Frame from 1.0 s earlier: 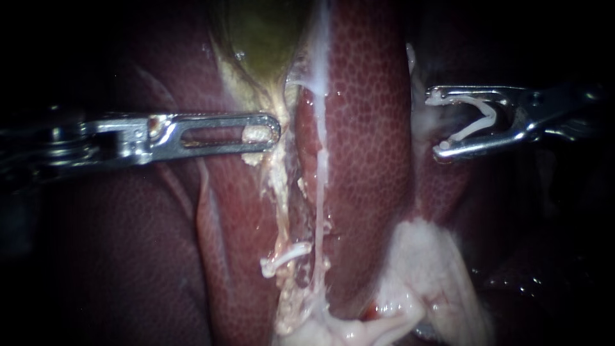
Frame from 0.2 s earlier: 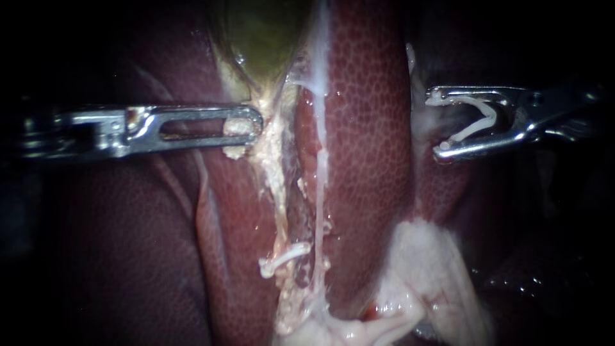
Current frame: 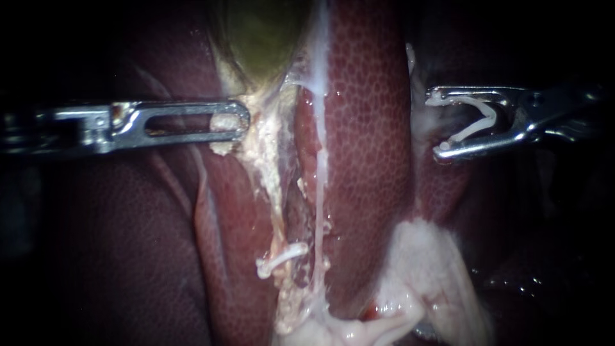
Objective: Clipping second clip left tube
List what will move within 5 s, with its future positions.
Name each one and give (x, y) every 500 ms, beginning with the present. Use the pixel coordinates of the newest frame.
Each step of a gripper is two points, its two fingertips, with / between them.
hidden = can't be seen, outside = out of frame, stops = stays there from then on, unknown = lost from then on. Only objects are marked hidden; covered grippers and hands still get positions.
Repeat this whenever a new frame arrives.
white surgical clip: (465, 120) (464, 121) (461, 123) (426, 142) (363, 187) (311, 221) (283, 238) (268, 248) (258, 255) (251, 259) (249, 260)
white surgical clip: (281, 259) (268, 257) (262, 257) (260, 257) (260, 257) (260, 257) (255, 257) (250, 258) stops
cream-colored cystic duct: (272, 194) (259, 192) (252, 191) (251, 190) (251, 190) (250, 190) (247, 191) stops
left gripper: (249, 118)/(246, 125) (227, 108)/(224, 115) (218, 103)/(215, 110) stops
right gripper: (426, 94)/(435, 156) (425, 95)/(434, 157) (422, 97)/(431, 159) (388, 115)/(395, 180) (328, 161)/(334, 222) (279, 195)/(285, 256) (253, 212)/(257, 272) (239, 223)/(242, 283) (225, 231)/(233, 290) (217, 238)/(225, 293) (214, 245)/(221, 287)

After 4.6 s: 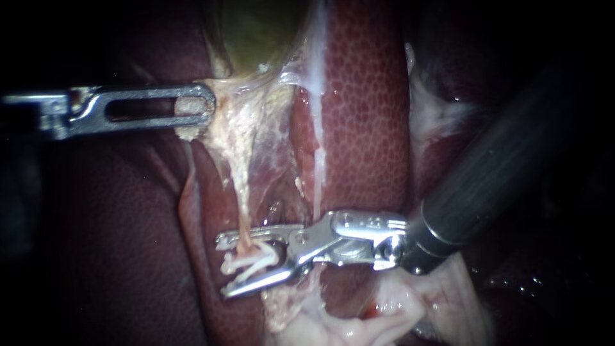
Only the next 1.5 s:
right gripper: (215, 239)/(224, 293) (214, 247)/(221, 285) (213, 254)/(218, 277) (212, 260)/(215, 271)

